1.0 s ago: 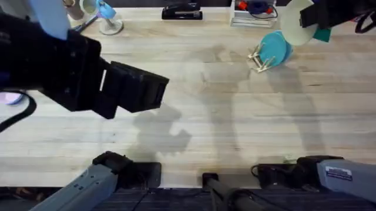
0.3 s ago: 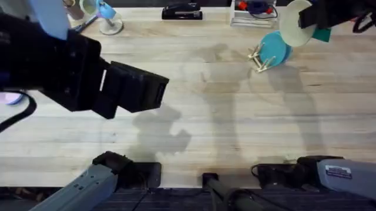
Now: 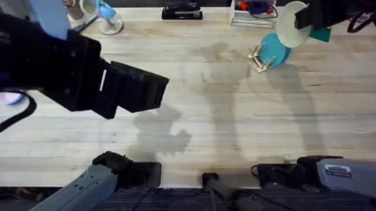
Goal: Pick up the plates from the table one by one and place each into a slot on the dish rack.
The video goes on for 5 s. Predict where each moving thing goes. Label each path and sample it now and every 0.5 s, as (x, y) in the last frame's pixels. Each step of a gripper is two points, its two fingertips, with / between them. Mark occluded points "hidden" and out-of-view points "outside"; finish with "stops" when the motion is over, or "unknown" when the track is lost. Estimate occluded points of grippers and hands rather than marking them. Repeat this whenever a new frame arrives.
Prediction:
cream plate: (294, 25) (289, 30) (283, 34) (278, 37) (277, 38) (277, 38) (276, 39) (271, 47) (268, 52) stops
robot's right gripper: (301, 24)/(301, 24) (295, 29)/(295, 29) (288, 34)/(288, 34) (283, 37)/(283, 37) (283, 38)/(283, 38) (283, 36)/(283, 36) (282, 36)/(282, 36) (275, 45)/(275, 45) (274, 45)/(276, 45) (275, 44)/(278, 43) (293, 33)/(299, 30)

